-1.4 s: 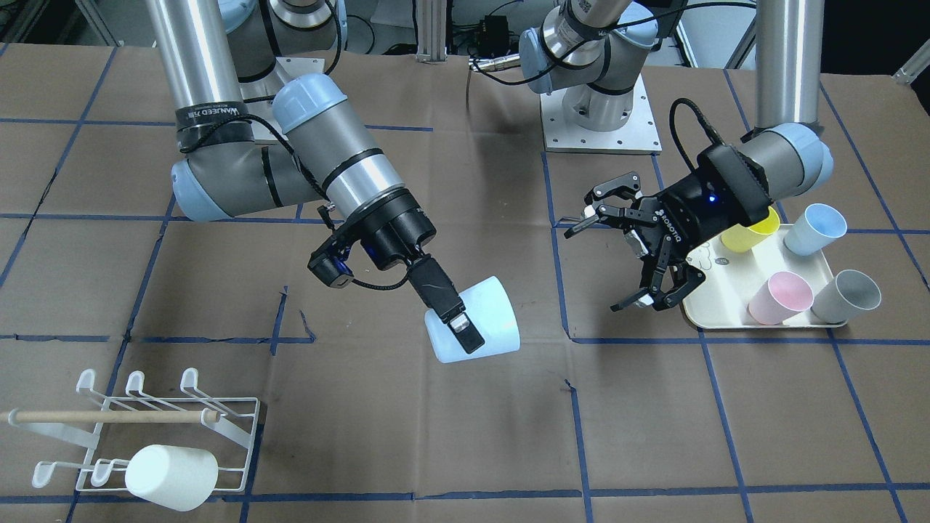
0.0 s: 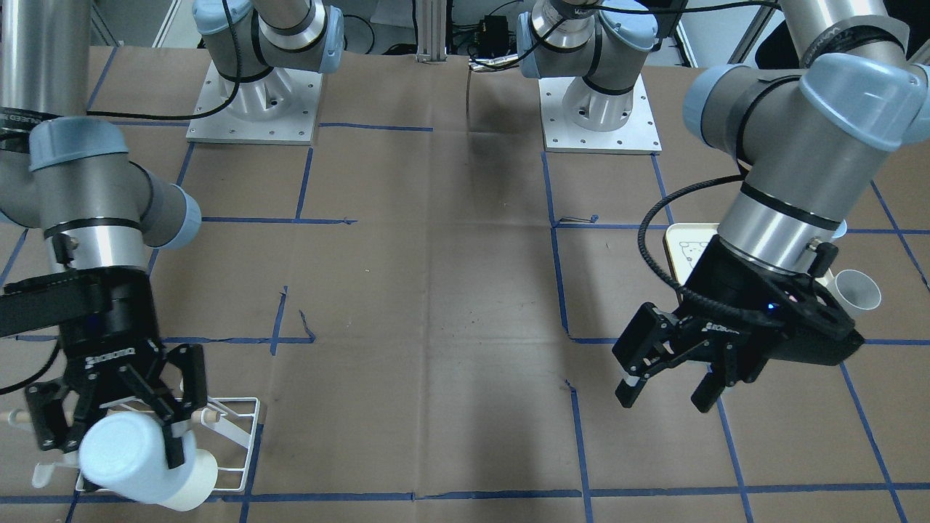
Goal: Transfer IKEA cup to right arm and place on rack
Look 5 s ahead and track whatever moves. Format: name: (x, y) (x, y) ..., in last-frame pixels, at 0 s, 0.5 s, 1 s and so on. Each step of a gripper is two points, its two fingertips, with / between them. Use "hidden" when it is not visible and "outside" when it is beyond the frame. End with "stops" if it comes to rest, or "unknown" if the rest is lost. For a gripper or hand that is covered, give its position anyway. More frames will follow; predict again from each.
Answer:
pale blue IKEA cup: (135, 456) (61, 476) (30, 482) (21, 485) (43, 480) (66, 476) stops
robot's left gripper: (697, 413)/(628, 406) (667, 290)/(599, 293) (664, 233)/(596, 232) (663, 218)/(596, 214) (663, 216)/(596, 212) (676, 214)/(608, 213) stops
robot's right gripper: (190, 461)/(119, 483) outside (18, 520)/outside (29, 507)/outside (57, 491)/outside (66, 483)/outside (44, 480)/outside (45, 448)/outside (180, 355)/(100, 377) (297, 247)/(229, 267) (280, 179)/(208, 191)

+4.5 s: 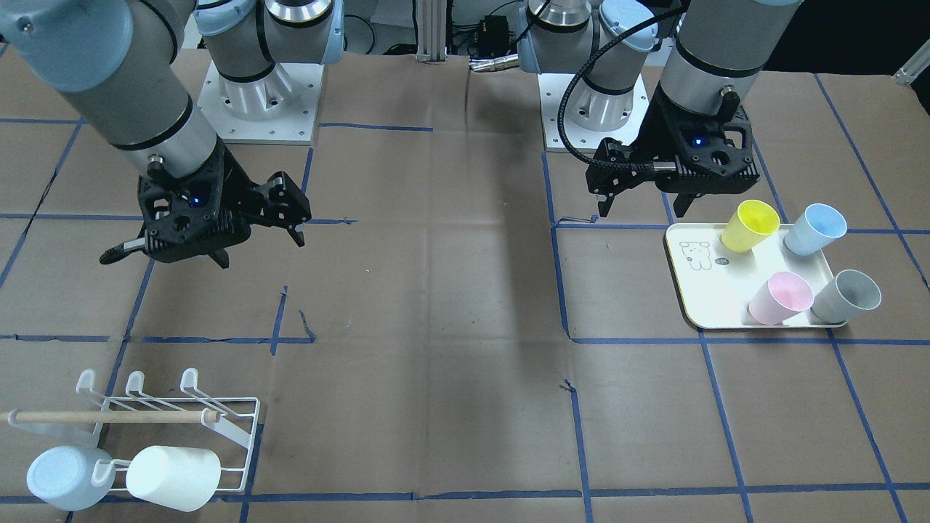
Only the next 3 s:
robot's right gripper: (297, 248)/(229, 268) (280, 180)/(208, 192) (280, 154)/(208, 164) stops

